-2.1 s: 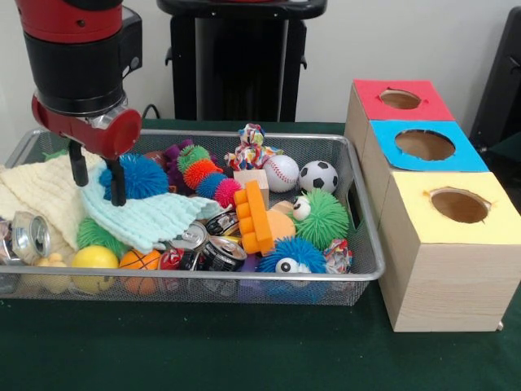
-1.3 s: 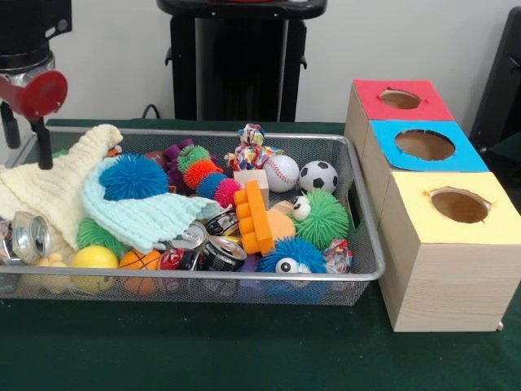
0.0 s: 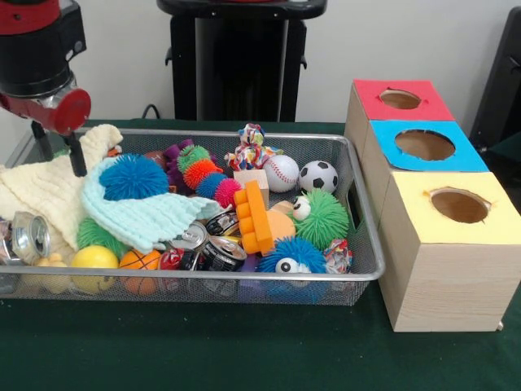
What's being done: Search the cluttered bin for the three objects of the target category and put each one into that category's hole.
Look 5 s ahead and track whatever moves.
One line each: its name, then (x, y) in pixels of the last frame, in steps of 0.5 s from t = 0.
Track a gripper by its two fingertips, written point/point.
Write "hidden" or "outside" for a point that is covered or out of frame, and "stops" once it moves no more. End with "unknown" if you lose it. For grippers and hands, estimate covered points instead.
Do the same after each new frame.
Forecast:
mint green cloth: (145, 209) (145, 209) (148, 213) (154, 217) (157, 216) (160, 208) (173, 189) (189, 178) (212, 174) (247, 164) (264, 159)
blue spiky ball: (133, 179) (134, 179) (135, 181) (137, 184) (140, 185) (146, 184) (155, 183) (156, 181) (151, 181) (136, 189) (129, 194)
gripper: (75, 174)/(50, 163) (97, 194)/(72, 184) (119, 204)/(92, 196) (126, 217)/(102, 210) (122, 215)/(122, 215) (142, 184)/(142, 184) (189, 154)/(189, 154) (223, 147)/(223, 147) (250, 138)/(250, 138) (289, 121)/(289, 121) (295, 122)/(295, 122)

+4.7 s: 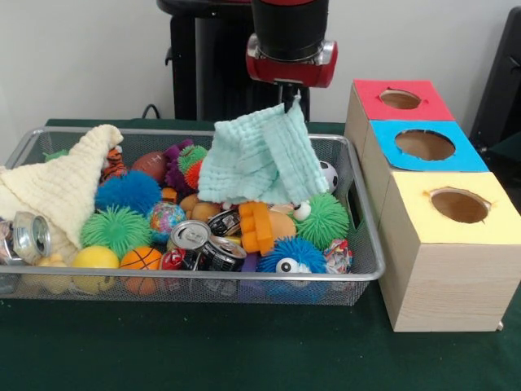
mint green cloth: (261, 159) (266, 160) (273, 178) stops
gripper: (295, 120)/(295, 120) (288, 124)/(288, 124) (280, 126)/(251, 121) (254, 87)/(224, 80) (175, 85)/(147, 75) (125, 102)/(100, 91) (84, 161)/(59, 149) (69, 202)/(43, 189) (65, 230)/(39, 217) (61, 241)/(35, 227) (49, 209)/(24, 195)

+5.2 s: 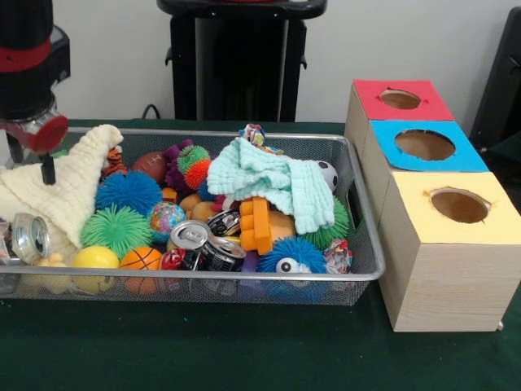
mint green cloth: (273, 181) (273, 181) (273, 181) (273, 181) (273, 181) (273, 181) (280, 183) (281, 183) (286, 183) (293, 183) (300, 185)
cream cloth: (55, 191) (55, 191) (55, 191) (58, 191) (57, 194) (61, 194) (84, 192) (125, 193) (179, 181) (200, 172) (232, 168)
blue spiky ball: (129, 194) (129, 194) (129, 194) (130, 194) (130, 194) (133, 194) (145, 197) (151, 199) (137, 198) stops
gripper: (36, 170)/(12, 154) (19, 155)/outside (34, 174)/(15, 160) (52, 181)/(32, 168) (49, 191)/(43, 188) (57, 188)/(57, 188) (99, 170)/(99, 170) (177, 168)/(177, 168) (222, 158)/(222, 158) (239, 154)/(239, 154) (272, 149)/(272, 149)

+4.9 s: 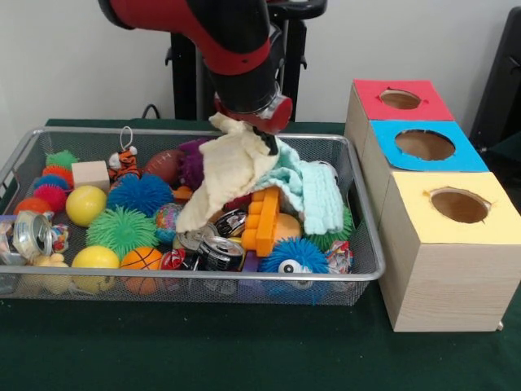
mint green cloth: (299, 185) (309, 186) (320, 194) (319, 193) (317, 190) stops
cream cloth: (229, 169) (258, 159) (278, 155) (272, 154) (263, 158) (259, 159) (258, 159) (248, 156) (253, 158) stops
gripper: (319, 145)/(319, 145) (312, 142)/(312, 142) (300, 141)/(279, 131) (273, 139)/(251, 127) (229, 145)/(207, 133) (198, 149)/(177, 136) (182, 160)/(160, 148) (175, 176)/(151, 164) (165, 183)/(139, 170) (145, 182)/(118, 169) (122, 153)/(94, 140)

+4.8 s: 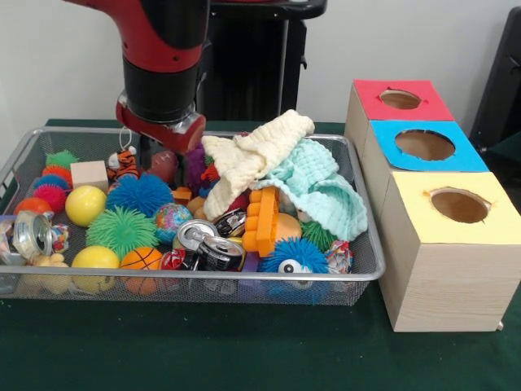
gripper: (168, 182)/(143, 169) (147, 185)/(120, 172) (130, 157)/(102, 144) (85, 161)/(55, 148) (73, 197)/(42, 186) (75, 226)/(44, 218) (80, 213)/(49, 205) (82, 183)/(51, 175) (63, 194)/(31, 185) outside outside

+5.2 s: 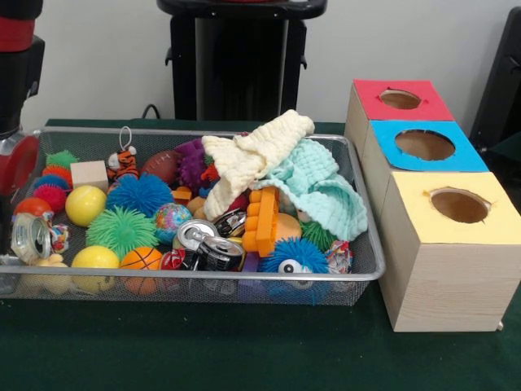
crushed silver can: (22, 239) (22, 239) (22, 239) (22, 239) (22, 239) (45, 232) (60, 231) stops
gripper: outside outside outside outside (47, 233)/(15, 224) (78, 216)/(47, 208) (99, 212)/(70, 205) (105, 211)/(77, 204) (109, 189)/(80, 181) (94, 177)/(62, 167) outside

